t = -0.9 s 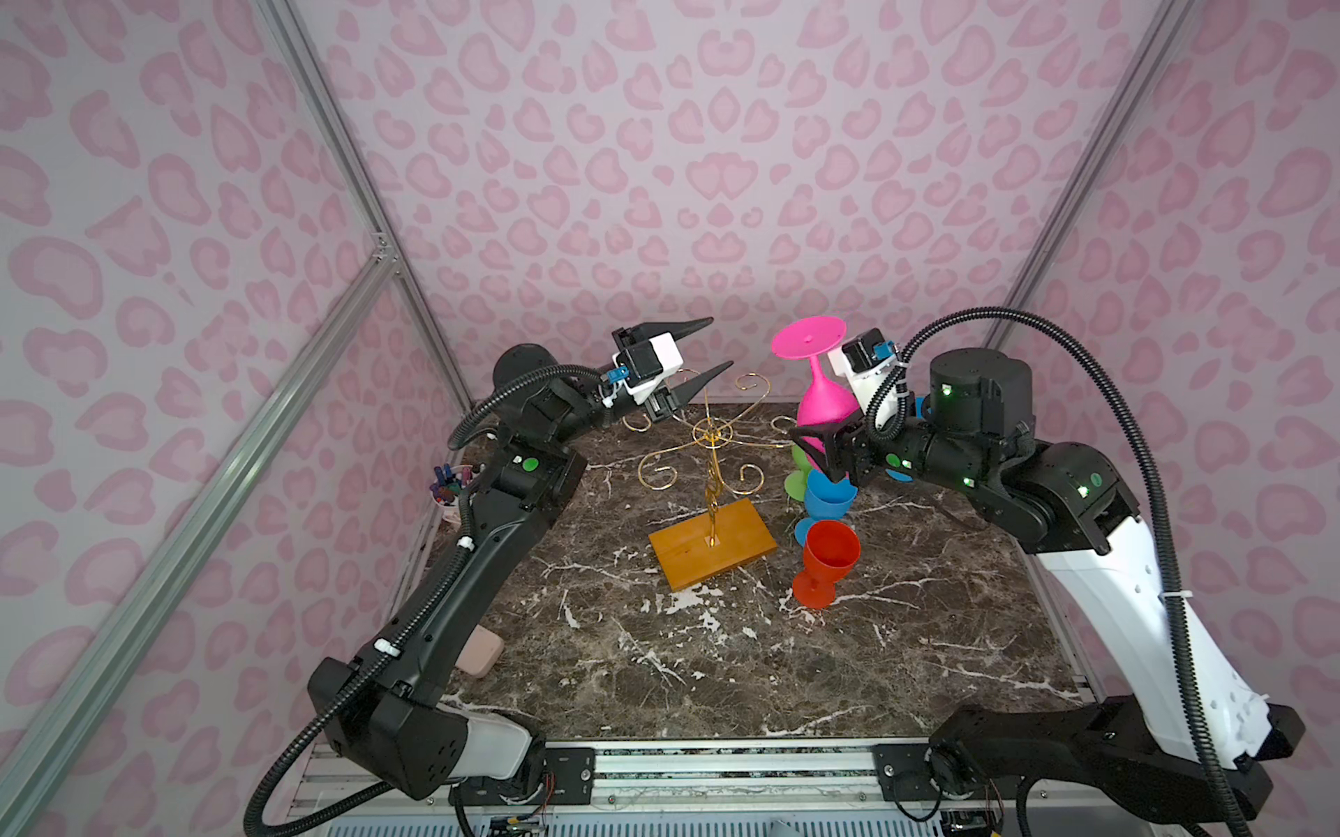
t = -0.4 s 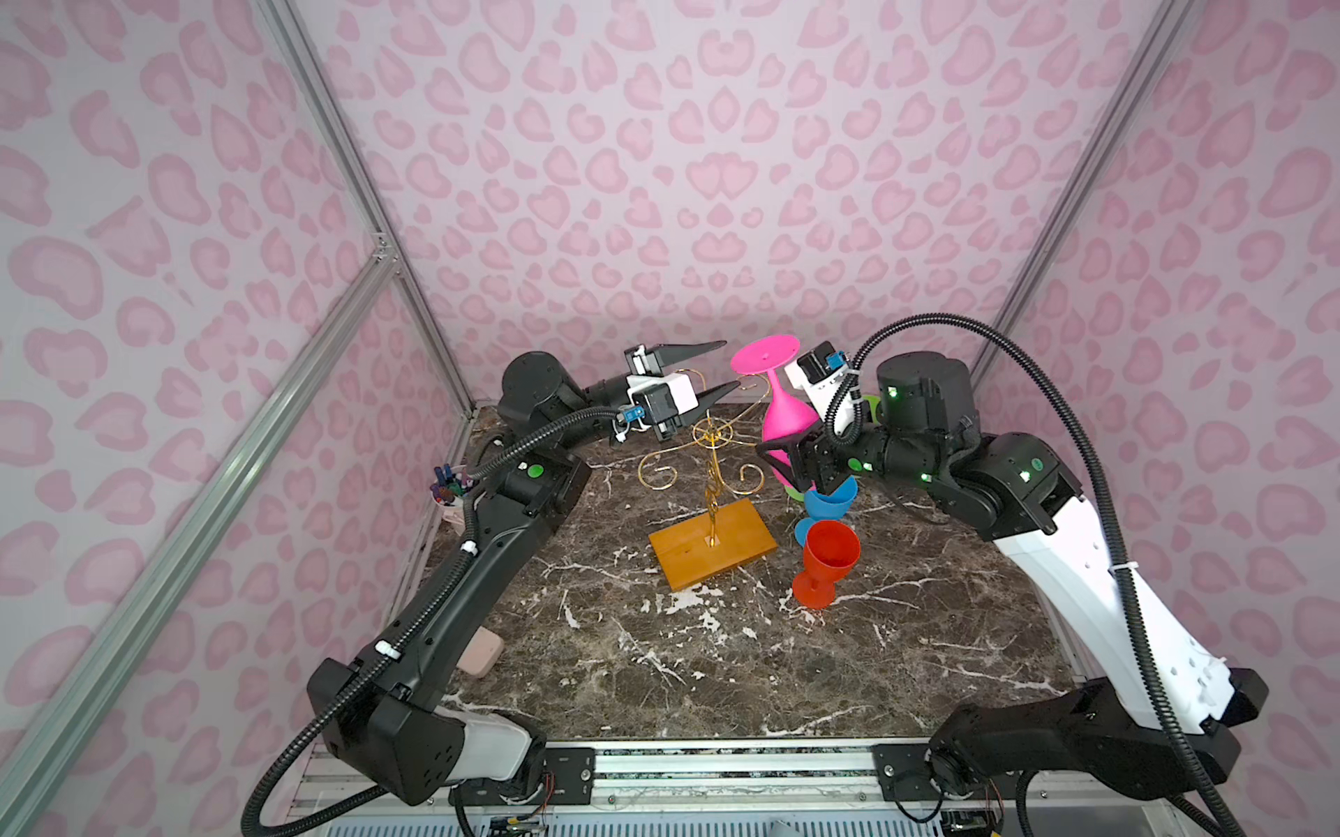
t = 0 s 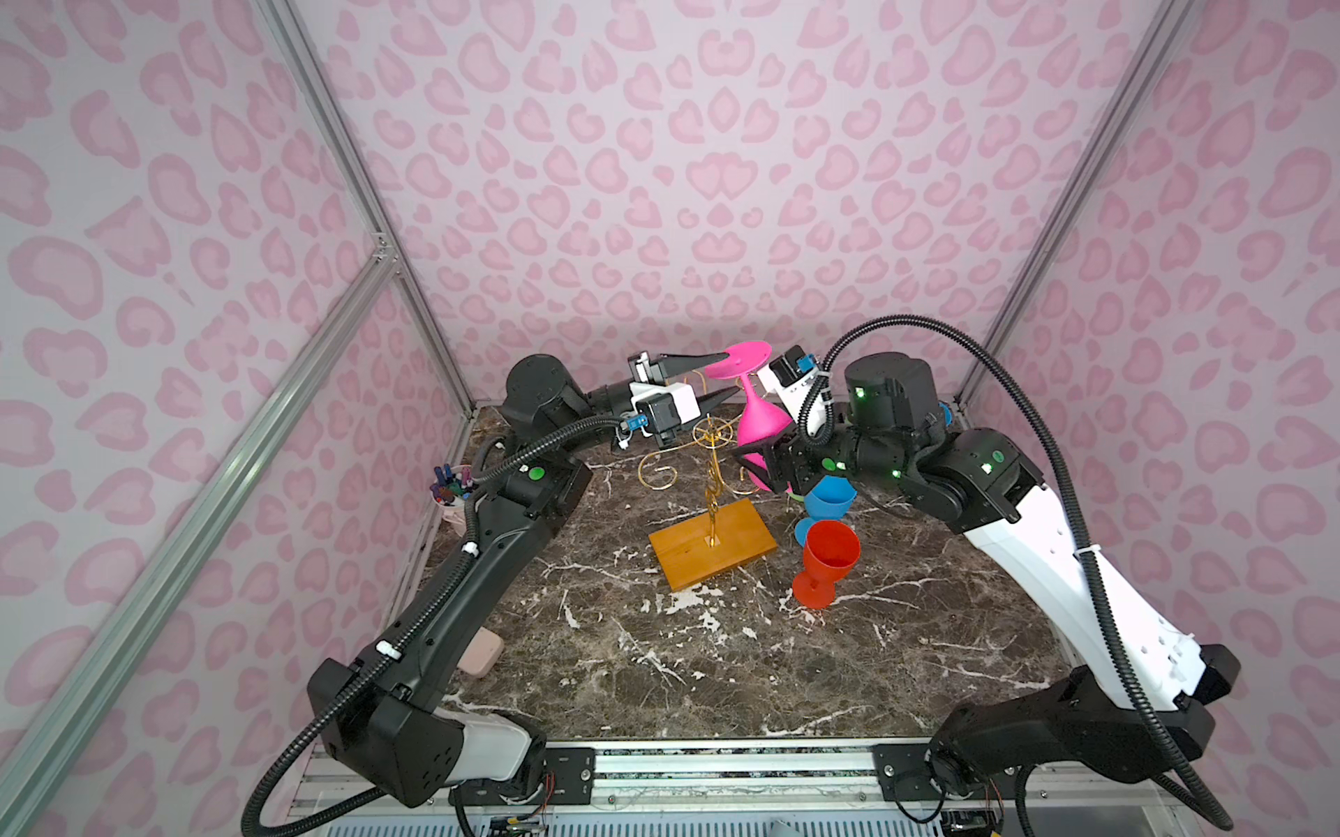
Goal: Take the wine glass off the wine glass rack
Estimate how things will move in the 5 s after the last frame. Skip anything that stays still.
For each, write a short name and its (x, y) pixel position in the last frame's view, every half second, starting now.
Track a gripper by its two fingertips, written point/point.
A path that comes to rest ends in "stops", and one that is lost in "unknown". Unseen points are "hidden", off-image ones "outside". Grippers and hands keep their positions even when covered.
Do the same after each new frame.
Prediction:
pink plastic wine glass: (758, 414) (759, 413) (760, 412) (758, 403) (756, 392) (754, 381) (754, 384) (795, 385) (873, 435) (829, 539) (782, 601)
robot's left gripper: (728, 356)/(738, 387) (729, 373)/(729, 374) (719, 360)/(721, 363) (693, 329)/(695, 332) (680, 319)/(682, 321) (680, 325)/(682, 327) (682, 332)/(684, 334) (656, 317)/(695, 359) (586, 330)/(649, 368) (498, 365)/(568, 377) (471, 385)/(540, 388)
robot's right gripper: (735, 454)/(767, 427) (727, 459)/(758, 433) (737, 456)/(782, 421) (811, 448)/(855, 413) (838, 446)/(865, 425) (806, 417)/(825, 402) (785, 397)/(789, 394) (810, 389)/(811, 388) (920, 426)/(922, 424) (873, 517)/(874, 515) (795, 584)/(796, 581)

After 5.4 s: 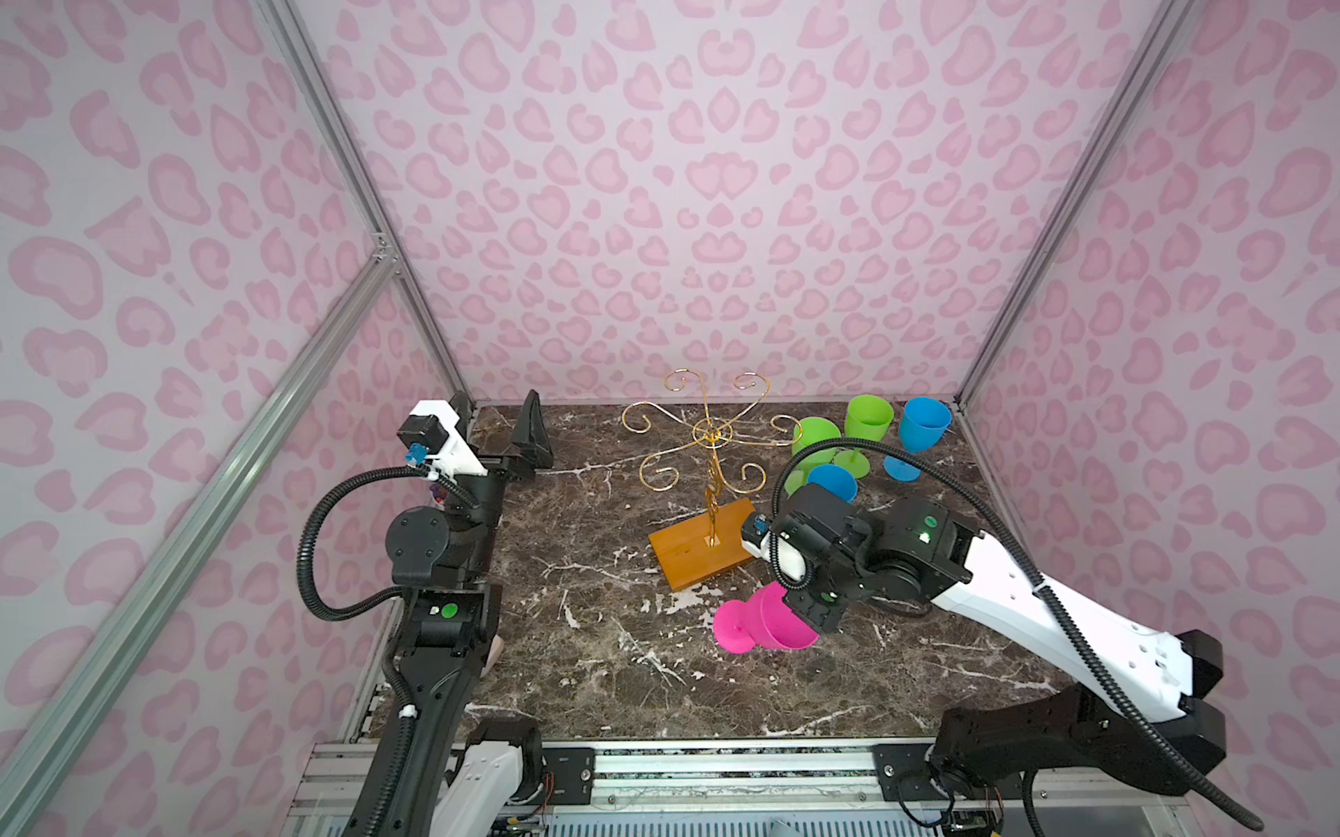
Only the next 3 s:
robot's left gripper: (464, 393)/(533, 392) (460, 395)/(529, 394) (460, 396)/(530, 394) (461, 398)/(530, 396) (465, 407)/(534, 408) (481, 455)/(545, 453) (505, 510)/(561, 506)
robot's right gripper: (794, 595)/(796, 593) (781, 600)/(783, 598) (775, 600)/(779, 593) (770, 581)/(783, 563) (841, 521)/(873, 498) (881, 477)/(941, 473) (901, 498)/(961, 505)

